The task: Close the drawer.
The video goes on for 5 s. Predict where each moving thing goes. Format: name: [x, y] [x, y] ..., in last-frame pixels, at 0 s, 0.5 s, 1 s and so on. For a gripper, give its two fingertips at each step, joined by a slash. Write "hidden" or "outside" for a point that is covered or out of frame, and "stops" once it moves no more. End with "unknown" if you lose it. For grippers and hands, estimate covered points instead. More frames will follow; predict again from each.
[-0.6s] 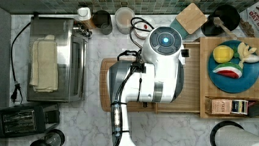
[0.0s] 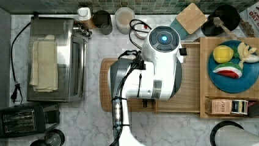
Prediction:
wooden drawer with black handle: [176, 77] [176, 77] [176, 77] [176, 77] [176, 77] [176, 77] [176, 77] [179, 77] [182, 77] [198, 77] [218, 77]
small green bowl: hidden hidden [169, 71] [169, 71] [169, 71] [169, 71] [169, 71] [171, 71] [175, 71] hidden hidden
gripper: [150, 68]/[147, 66] [144, 63]/[141, 61] [129, 69]/[125, 68] [126, 77]/[122, 76] [126, 71]/[123, 70] [130, 70]/[127, 69] [135, 72]/[132, 72] [141, 78]/[138, 77] [147, 80]/[144, 80] [163, 80]/[160, 80] [186, 81]/[183, 81]

